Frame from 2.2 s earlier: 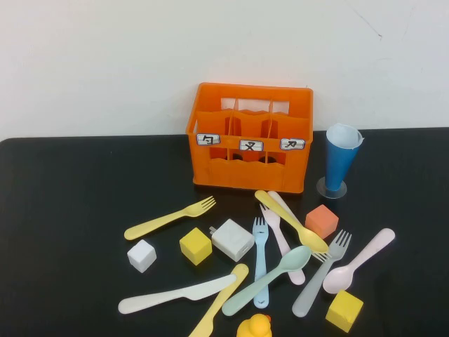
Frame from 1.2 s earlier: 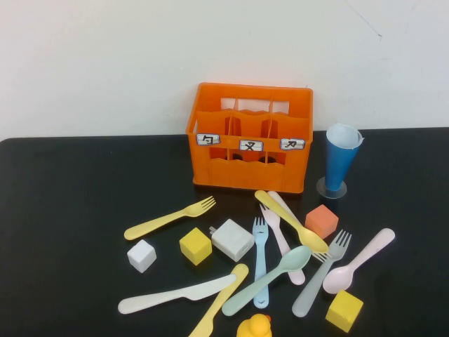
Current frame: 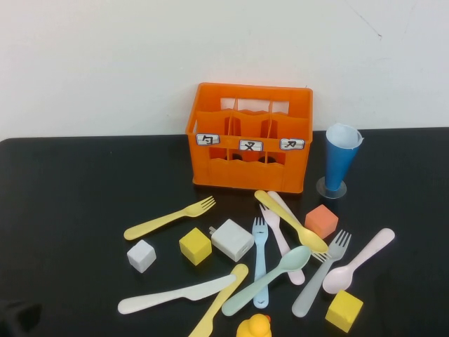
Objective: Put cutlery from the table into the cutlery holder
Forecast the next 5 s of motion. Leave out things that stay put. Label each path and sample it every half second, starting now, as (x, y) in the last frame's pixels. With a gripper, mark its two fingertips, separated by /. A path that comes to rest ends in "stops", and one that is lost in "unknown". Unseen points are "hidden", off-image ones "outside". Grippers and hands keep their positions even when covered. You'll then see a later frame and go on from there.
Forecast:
mint green spoon: (267, 280) (267, 280) (267, 280) (267, 280) (267, 280) (267, 280) (265, 280) (267, 261) (265, 204) (221, 116) (174, 71)
yellow plastic knife: (214, 309) (214, 309) (214, 309) (214, 309) (214, 309) (214, 309) (214, 309) (205, 304) (192, 297) stops
robot's left gripper: (38, 308)/(38, 308) (99, 288)/(109, 306) (159, 285)/(167, 318) (182, 278)/(190, 306) (222, 281)/(235, 307) (274, 264)/(290, 291) (276, 262)/(292, 286) (280, 271)/(282, 275) (295, 203)/(296, 205) (242, 111)/(245, 113) (175, 57)/(178, 57)

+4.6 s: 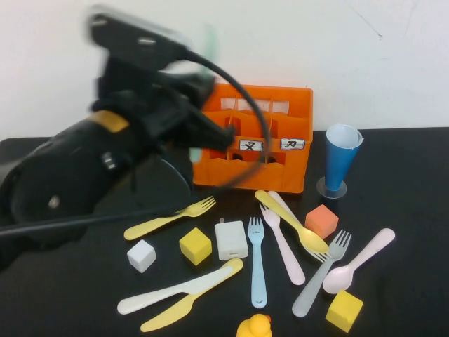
mint green spoon: (203, 93) (167, 65) (194, 74) (218, 131) (213, 146) stops
white plastic knife: (176, 289) (176, 289) (176, 289) (176, 289) (176, 289) (176, 289) (176, 289) (176, 289) (176, 289) (175, 283) (179, 249)
robot's left gripper: (210, 84)/(213, 85) (170, 57)/(173, 57) (194, 72)/(196, 72) (206, 84)/(220, 85) (196, 39)/(203, 39) (155, 134)/(155, 134) (159, 292)/(159, 292) (156, 286)/(169, 308) (164, 281)/(176, 302) (170, 289)/(174, 295) (175, 253)/(179, 259)

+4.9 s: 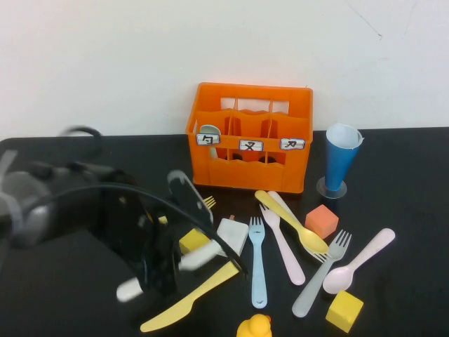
white plastic knife: (174, 267) (199, 174) (224, 80) (273, 69) (282, 100) (280, 131) stops
robot's left gripper: (173, 272)/(177, 278) (185, 141)/(192, 145) (211, 88)/(219, 89) (270, 90)/(277, 91) (292, 97)/(299, 98) (279, 72)/(297, 75) (220, 83)/(220, 83) (123, 185)/(123, 185) (35, 273)/(35, 273) outside outside

